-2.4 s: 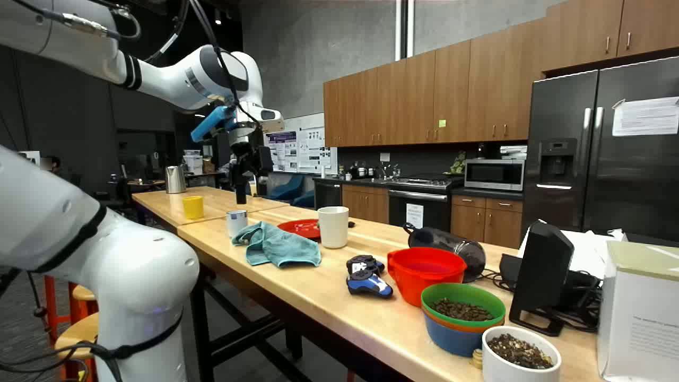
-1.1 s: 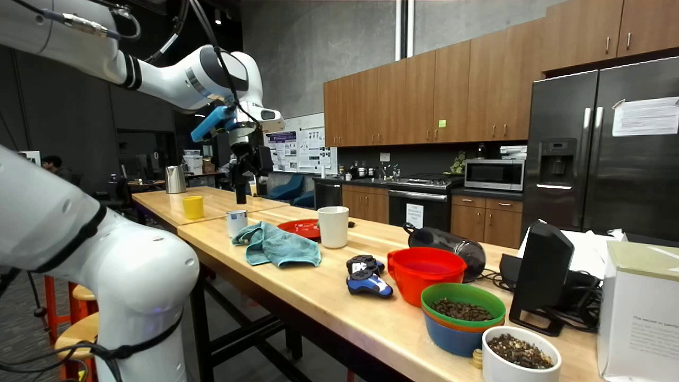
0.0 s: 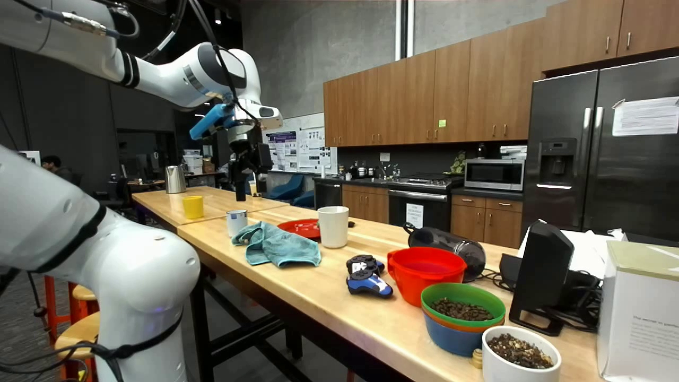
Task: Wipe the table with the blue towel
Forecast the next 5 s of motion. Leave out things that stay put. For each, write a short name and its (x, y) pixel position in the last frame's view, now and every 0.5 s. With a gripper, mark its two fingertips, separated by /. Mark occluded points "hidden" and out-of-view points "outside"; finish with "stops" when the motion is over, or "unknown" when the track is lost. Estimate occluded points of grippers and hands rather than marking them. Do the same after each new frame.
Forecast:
gripper: (262, 195)/(242, 203) (259, 177)/(240, 185) (249, 181)/(229, 187) (232, 197)/(210, 202) (209, 219)/(183, 224) (200, 231)/(172, 237) (203, 234)/(174, 240) (213, 234)/(185, 240) (234, 229)/(209, 235) (251, 227)/(228, 234) (266, 231)/(244, 239)

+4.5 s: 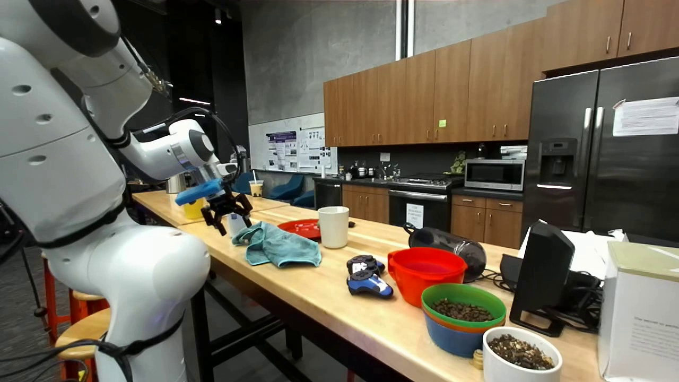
gripper: (249, 227)/(226, 234) (265, 230)/(244, 238) (265, 247)/(244, 256) (263, 248)/(242, 257) (253, 250)/(235, 257) (249, 253)/(237, 257) (250, 251)/(232, 259) (251, 250)/(229, 258) (250, 253)/(229, 262) (253, 255)/(232, 264) (262, 242)/(241, 251)

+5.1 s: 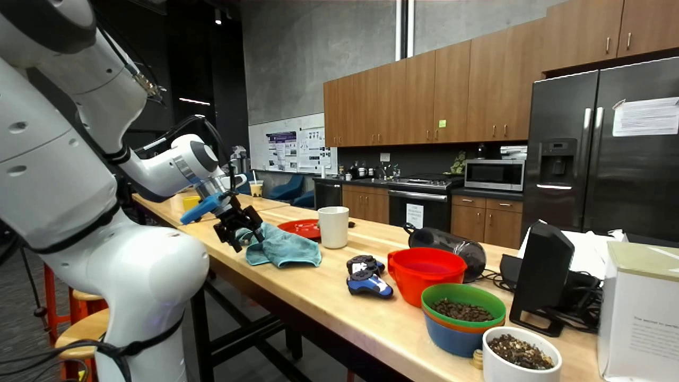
blue towel: (278, 246) (278, 246) (278, 246) (278, 246) (279, 246) (281, 246) (283, 245) (282, 244) (274, 239) (261, 224) (231, 208)
gripper: (262, 242)/(241, 251) (261, 246)/(241, 258) (262, 241)/(243, 255) (264, 239)/(247, 254) (264, 242)/(251, 254) (267, 252)/(263, 255) (272, 251)/(271, 251) (270, 240)/(270, 241) (267, 222)/(267, 222) (257, 203)/(257, 203) (233, 184)/(232, 184)

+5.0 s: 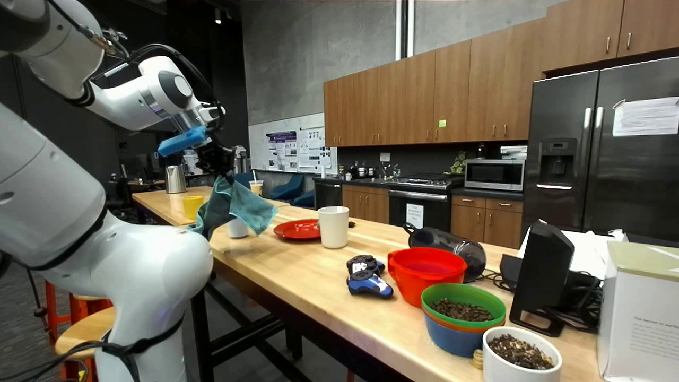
blue towel: (231, 208) (250, 215) (268, 222) (283, 230) (282, 247) (281, 256) (276, 255) (271, 249) (270, 241) (268, 240) (274, 248)
gripper: (233, 184)/(232, 184) (250, 183)/(249, 184) (276, 193)/(276, 194) (284, 200)/(283, 200) (282, 217)/(281, 217) (277, 228)/(276, 229) (268, 235)/(268, 235) (265, 230)/(264, 231) (265, 220)/(265, 221) (266, 221)/(265, 221) (277, 235)/(276, 235)

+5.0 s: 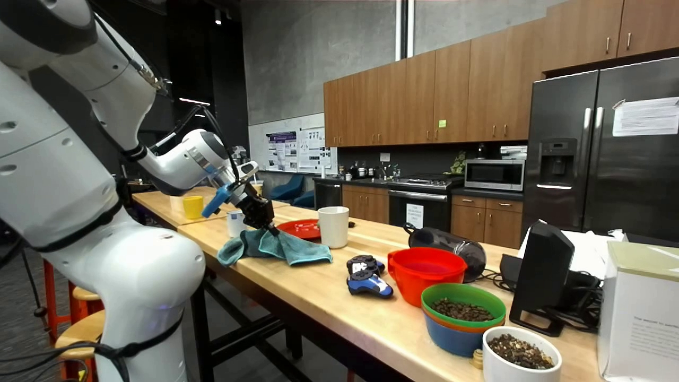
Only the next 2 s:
gripper: (277, 235)/(276, 235) (283, 239)/(282, 239) (283, 240)/(283, 240) (280, 239)/(273, 244) (281, 219)/(265, 228)

